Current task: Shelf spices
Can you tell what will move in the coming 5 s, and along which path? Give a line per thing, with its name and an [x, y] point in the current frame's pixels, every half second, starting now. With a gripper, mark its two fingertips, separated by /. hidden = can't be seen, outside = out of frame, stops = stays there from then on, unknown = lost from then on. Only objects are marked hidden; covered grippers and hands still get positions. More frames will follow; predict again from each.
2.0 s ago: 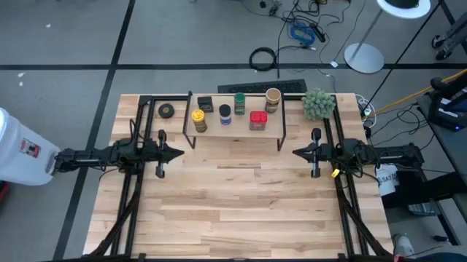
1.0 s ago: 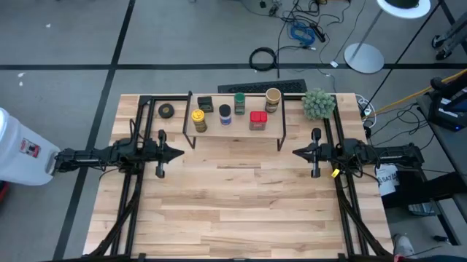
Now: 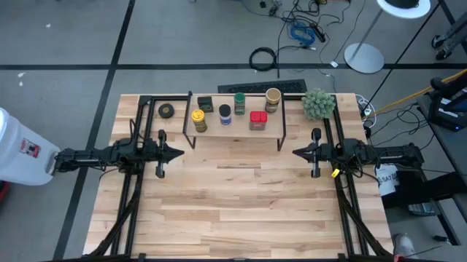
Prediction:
robot's left gripper: [185, 153]/[185, 153] [185, 153]/[185, 153] [185, 153]/[185, 153] [185, 153]/[185, 153] [185, 153]/[185, 153] [185, 153]/[185, 153] [185, 153]/[185, 153] [185, 153]/[185, 153] [185, 153]/[185, 153] [184, 151]/[184, 151] [172, 135]/[172, 135]

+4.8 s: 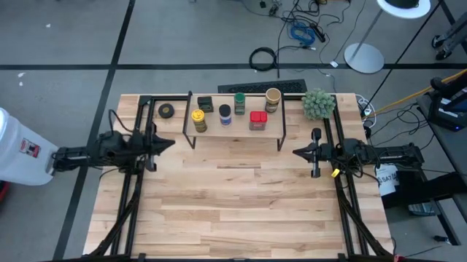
robot's left gripper: [177, 142]/[177, 142] [164, 122]/[164, 125] [165, 107]/[166, 113] [176, 106]/[177, 112] [179, 107]/[181, 113] [187, 110]/[190, 125] [186, 104]/[191, 121] [187, 109]/[191, 126] [190, 92]/[197, 114] [194, 99]/[200, 121] [198, 103]/[201, 122]
robot's right gripper: [293, 151]/[293, 151] [293, 151]/[293, 151] [293, 151]/[293, 151] [294, 149]/[294, 149] [299, 148]/[299, 148] [302, 146]/[302, 146] [316, 121]/[316, 121] [292, 132]/[292, 129] [279, 138]/[279, 134] [276, 144]/[276, 141] [276, 148]/[276, 144]

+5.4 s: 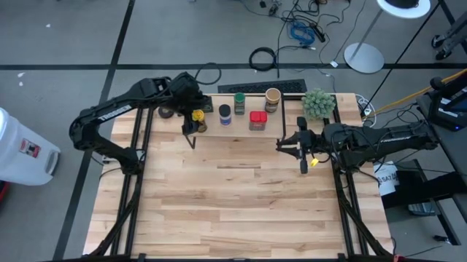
yellow-lidded spice jar: [199, 121] [199, 121] [199, 121] [199, 121] [199, 121] [199, 121] [199, 121] [199, 122] [196, 126] [195, 139] [194, 156]
robot's left gripper: [200, 106]/[203, 125] [197, 106]/[200, 124] [197, 107]/[200, 125] [198, 109]/[201, 127] [198, 111]/[200, 126] [198, 111]/[200, 126] [198, 112]/[200, 125] [198, 113]/[199, 124] [194, 116]/[196, 127] [194, 133]/[195, 145] [193, 154]/[194, 166]

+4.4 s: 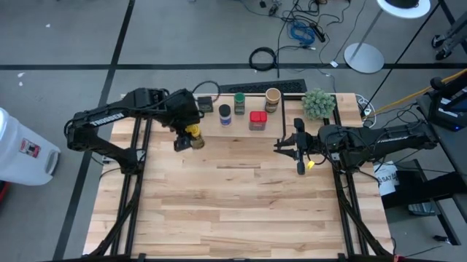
yellow-lidded spice jar: [195, 136] [195, 153] [194, 170] [195, 177] [196, 178] stops
robot's left gripper: [194, 128]/[195, 139] [193, 151]/[194, 163] [191, 167]/[192, 179] [194, 170]/[195, 181] [192, 171]/[194, 182] [192, 172]/[194, 183] [194, 173]/[196, 184] [195, 174]/[197, 185] [196, 171]/[198, 186] [195, 171]/[198, 187] [196, 163]/[199, 178]
robot's right gripper: [274, 149]/[274, 146] [274, 150]/[274, 146] [272, 153]/[272, 150] [269, 154]/[269, 151] [269, 154]/[268, 151] [269, 154]/[268, 151] [269, 154]/[268, 151] [269, 155]/[268, 151] [269, 155]/[268, 151] [267, 148]/[268, 144] [277, 107]/[281, 97]

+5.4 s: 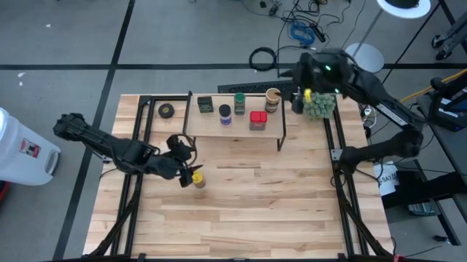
tan-lidded spice jar: [272, 100] [272, 100] [272, 100] [272, 100] [272, 100] [272, 100] [273, 100] [276, 97] [269, 121] [256, 153] [247, 165]
robot's left gripper: [197, 150]/[203, 166] [202, 148]/[208, 164] [204, 149]/[209, 165] [205, 149]/[211, 165] [206, 149]/[211, 165] [206, 149]/[211, 165] [206, 149]/[211, 165] [206, 147]/[212, 163] [222, 146]/[229, 163] [232, 153]/[239, 169] [233, 158]/[240, 178]
robot's right gripper: [275, 92]/[279, 76] [273, 96]/[276, 83] [271, 100]/[273, 87] [271, 102]/[273, 88] [269, 103]/[272, 89] [270, 102]/[272, 91] [271, 102]/[273, 92] [275, 98]/[278, 86] [271, 118]/[271, 106] [257, 157]/[253, 144] [249, 169]/[245, 156]

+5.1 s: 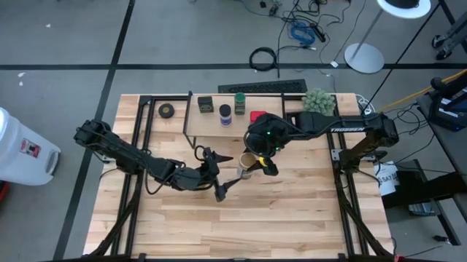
tan-lidded spice jar: [246, 166] [243, 164] [243, 163] [243, 163] [242, 166] [238, 172] [230, 174] stops
robot's left gripper: [233, 159]/[240, 179] [236, 154]/[246, 173] [239, 154]/[247, 171] [241, 158]/[246, 171] [240, 161]/[245, 175] [236, 166]/[240, 181] [229, 167]/[232, 183] stops
robot's right gripper: [247, 169]/[243, 155] [245, 167]/[241, 153] [244, 167]/[241, 152] [244, 167]/[240, 152] [242, 168]/[237, 151] [260, 175]/[252, 154] [257, 180]/[252, 159] [250, 178]/[245, 157] [246, 181]/[239, 160] [235, 185]/[228, 163] [235, 183]/[228, 166]

